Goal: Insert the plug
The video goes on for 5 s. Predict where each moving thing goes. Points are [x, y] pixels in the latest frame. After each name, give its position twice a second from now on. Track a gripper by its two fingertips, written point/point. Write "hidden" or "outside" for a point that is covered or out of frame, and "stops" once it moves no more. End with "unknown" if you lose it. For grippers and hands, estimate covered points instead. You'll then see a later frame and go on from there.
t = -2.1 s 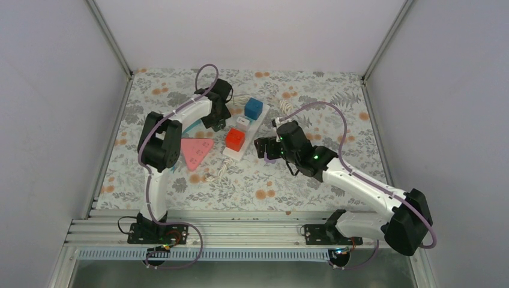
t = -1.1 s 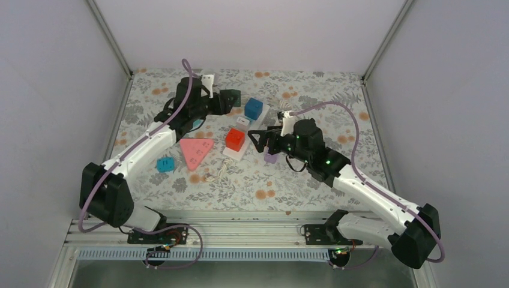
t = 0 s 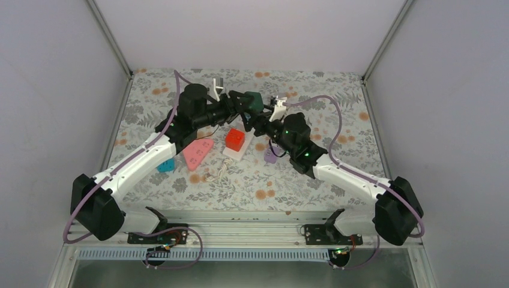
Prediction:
dark green cube adapter: [253, 102] [263, 104] [257, 120] [251, 139] [249, 148] [224, 137] [199, 151] [200, 149] [203, 146] stops
robot's left gripper: [246, 106]/[253, 98] [241, 113]/[255, 102] [254, 122]/[263, 118] [252, 140]/[260, 134] [248, 149]/[254, 143] [219, 138]/[230, 130] [188, 153]/[202, 144] [179, 155]/[192, 144] [191, 144]/[204, 135] [196, 143]/[208, 134] [196, 145]/[207, 136]
robot's right gripper: [242, 107]/[258, 104] [252, 110]/[265, 106] [251, 134]/[260, 120] [249, 151]/[253, 134] [249, 161]/[250, 142] [246, 150]/[256, 128] [266, 131]/[287, 126] [273, 131]/[295, 133] [279, 131]/[301, 136] [282, 133]/[305, 140] [286, 136]/[308, 142]

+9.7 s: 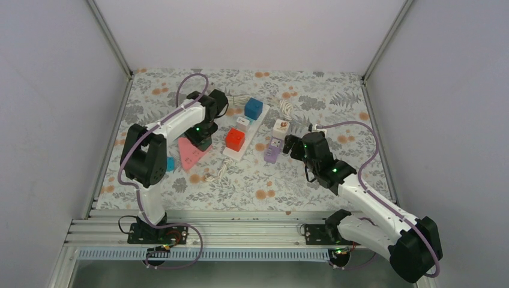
robot's left gripper: [194, 144]/[205, 134] [192, 146]/[203, 136] [193, 148]/[204, 138] [193, 148]/[203, 139] [188, 149]/[206, 136] [181, 128]/[203, 115] [189, 111]/[212, 113] [193, 113]/[215, 119] [193, 112]/[215, 117] [197, 111]/[218, 115] [223, 113]/[237, 120]
robot's right gripper: [287, 137]/[309, 144] [286, 137]/[308, 145] [286, 138]/[308, 145] [286, 138]/[308, 145] [286, 138]/[308, 145] [284, 134]/[307, 140] [298, 138]/[320, 145] [300, 146]/[316, 149] [298, 147]/[311, 149] [300, 142]/[310, 144] [268, 126]/[277, 123]

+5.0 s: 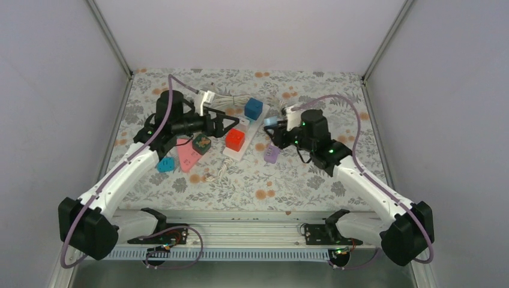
small pale blue plug: [270, 123] [245, 140] [244, 141] hidden hidden hidden hidden hidden hidden hidden hidden
robot's left gripper: [225, 114]/[239, 121] [239, 134]/[245, 133] [240, 140]/[243, 139] [234, 131]/[238, 133] [196, 136]/[201, 141] [185, 135]/[191, 140] [185, 148]/[190, 154] [183, 151]/[188, 157] [182, 153]/[186, 158] [182, 151]/[187, 156] [189, 146]/[194, 150]
robot's right gripper: [265, 128]/[274, 124] [241, 146]/[247, 137] [238, 147]/[244, 137] [237, 149]/[250, 132] [249, 150]/[265, 135] [247, 152]/[262, 137] [241, 156]/[255, 141] [239, 157]/[251, 141] [238, 160]/[249, 144] stops

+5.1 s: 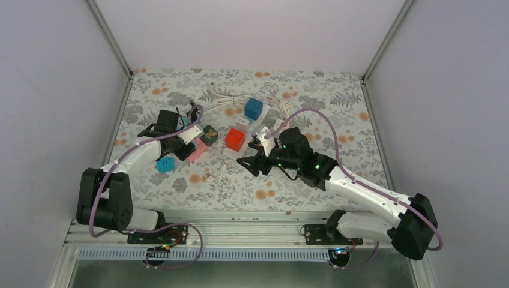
dark green cube adapter: [209, 135] [208, 131] [208, 130] [209, 129] [216, 127] stops
pink triangular power strip: [196, 145] [196, 141] [196, 140] [197, 140] [203, 137] stops
robot's left gripper: [189, 145]/[194, 150] [189, 141]/[194, 146] [190, 141]/[195, 145] [192, 142]/[197, 146] [198, 138]/[203, 142] [190, 127]/[207, 143] [136, 114]/[165, 110] [148, 162]/[169, 147] [152, 165]/[173, 152] [161, 166]/[179, 159] [161, 163]/[177, 157]
robot's right gripper: [237, 161]/[249, 145] [237, 160]/[249, 145] [238, 158]/[250, 142] [239, 158]/[251, 143] [239, 159]/[251, 143] [240, 158]/[253, 142] [243, 151]/[260, 140] [242, 152]/[261, 142] stops

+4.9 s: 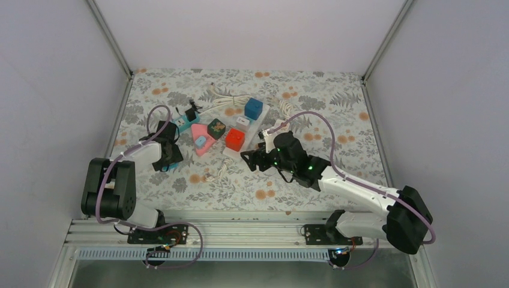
cyan square plug adapter: [169, 164] hidden [223, 106] [241, 123] [246, 143] [242, 148] [242, 150] [243, 148] [261, 133] [263, 126] [251, 125]
robot's left gripper: [161, 164]/[176, 158] [167, 133]/[184, 129] [216, 102]/[231, 109] [242, 114]/[250, 133] [247, 132]/[249, 152] [244, 137]/[245, 157] [244, 140]/[245, 160] [245, 138]/[245, 159] [242, 121]/[251, 153] [233, 96]/[247, 121] [244, 117]/[246, 133]
robot's right gripper: [241, 154]/[259, 145] [247, 150]/[266, 145] [256, 145]/[275, 142] [261, 140]/[275, 139] [251, 138]/[265, 138] [245, 140]/[253, 140] [243, 142]/[249, 141] [244, 143]/[246, 143] [267, 128]/[269, 127] [266, 125]/[269, 123] [254, 122]/[256, 119]

